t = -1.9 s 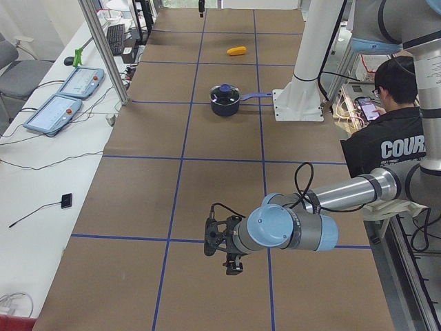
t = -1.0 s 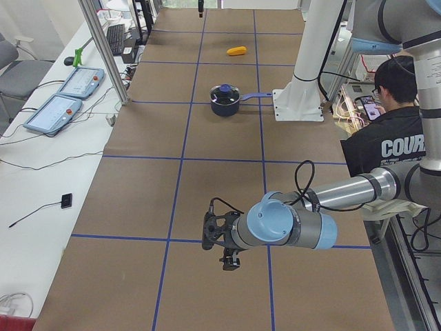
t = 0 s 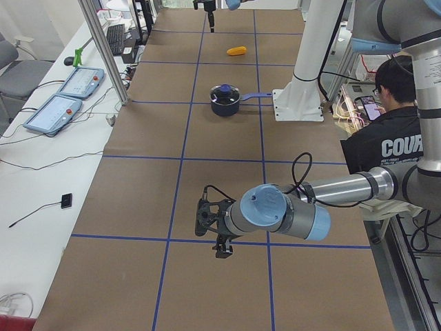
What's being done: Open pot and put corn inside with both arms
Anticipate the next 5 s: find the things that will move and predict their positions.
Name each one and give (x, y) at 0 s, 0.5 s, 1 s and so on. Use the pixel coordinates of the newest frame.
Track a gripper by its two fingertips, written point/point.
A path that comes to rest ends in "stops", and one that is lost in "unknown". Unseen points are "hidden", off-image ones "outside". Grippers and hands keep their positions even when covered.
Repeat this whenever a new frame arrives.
yellow corn cob: (236, 51) (236, 51) (236, 51) (236, 51) (236, 51) (236, 51) (236, 51) (233, 51) (221, 46) (216, 46) (213, 46)
robot's left gripper: (215, 248)/(217, 219) (210, 237)/(212, 209) (208, 217)/(210, 192) (206, 201)/(207, 177) (206, 195)/(206, 171) (206, 195)/(207, 171) (207, 195)/(207, 171) (204, 191)/(205, 167) (203, 162)/(202, 142) (214, 122)/(210, 106) (228, 100)/(223, 86)
robot's right gripper: (213, 34)/(212, 29) (222, 44)/(220, 39) (226, 49)/(224, 43) (233, 53)/(230, 47) (237, 55)/(233, 49) (238, 55)/(235, 50) (238, 55)/(236, 53) (235, 56)/(234, 53) (222, 50)/(221, 48) (216, 49)/(215, 47) (213, 49)/(212, 47)

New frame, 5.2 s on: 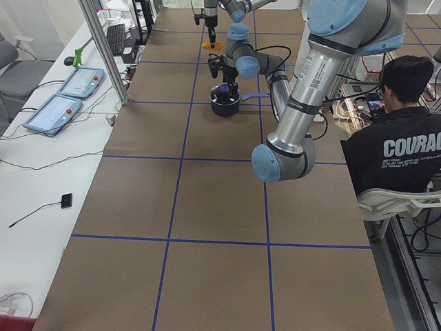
yellow corn cob: (212, 46) (212, 46) (212, 46) (212, 46) (212, 46) (212, 46) (212, 46) (211, 46) (210, 46) (209, 50) (208, 56)
glass lid with blue knob: (225, 93) (225, 93) (225, 93) (225, 93) (225, 93) (225, 93) (225, 93) (226, 93) (227, 94) (227, 101) (226, 113)
robot's left gripper: (230, 98)/(225, 84) (228, 93)/(223, 80) (223, 90)/(219, 79) (224, 93)/(220, 82) (227, 93)/(224, 82) (228, 95)/(225, 85) (227, 95)/(225, 87) (227, 95)/(225, 88) (229, 93)/(227, 86) (231, 100)/(230, 91) (229, 115)/(229, 106)
robot's right gripper: (213, 50)/(212, 48) (213, 50)/(212, 48) (213, 50)/(212, 48) (213, 50)/(212, 48) (213, 50)/(212, 48) (213, 50)/(212, 48) (213, 50)/(212, 48) (213, 50)/(212, 48) (211, 50)/(211, 48) (209, 53)/(208, 51) (208, 61)/(208, 59)

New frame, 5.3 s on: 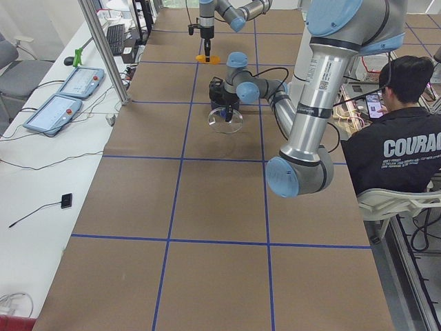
yellow corn cob: (207, 59) (211, 72) (214, 83) (218, 90) (221, 96) (225, 102) stops
glass lid with blue knob: (225, 120) (222, 142) (223, 154) (223, 159) (223, 162) (224, 166) (225, 175) (225, 183) (224, 186) stops
robot's left gripper: (225, 128)/(226, 118) (222, 145)/(224, 135) (223, 158)/(225, 147) (223, 162)/(225, 150) (223, 162)/(225, 151) (225, 168)/(227, 157) (225, 178)/(228, 166) (225, 185)/(228, 174) (224, 189)/(227, 177) stops
robot's right gripper: (208, 66)/(208, 63) (211, 75)/(212, 73) (214, 88)/(214, 85) (221, 96)/(221, 93) (223, 99)/(223, 96) (216, 96)/(217, 88) (204, 80)/(204, 72) (196, 63)/(195, 56) (193, 52)/(192, 47) stops

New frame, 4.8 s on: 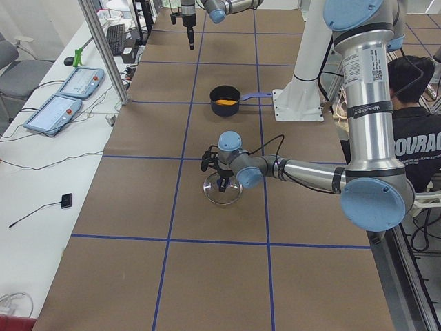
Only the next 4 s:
robot's left gripper: (223, 190)/(226, 179) (222, 191)/(226, 179) (219, 191)/(223, 177) (204, 205)/(212, 186) (200, 233)/(211, 211) (207, 251)/(216, 226) (217, 262)/(224, 236) (220, 269)/(226, 242) (220, 270)/(226, 242)
robot's right gripper: (193, 51)/(192, 45) (193, 51)/(192, 45) (192, 49)/(191, 43) (190, 37)/(189, 32) (192, 27)/(192, 22) (201, 18)/(200, 12) (205, 15)/(205, 10) stops

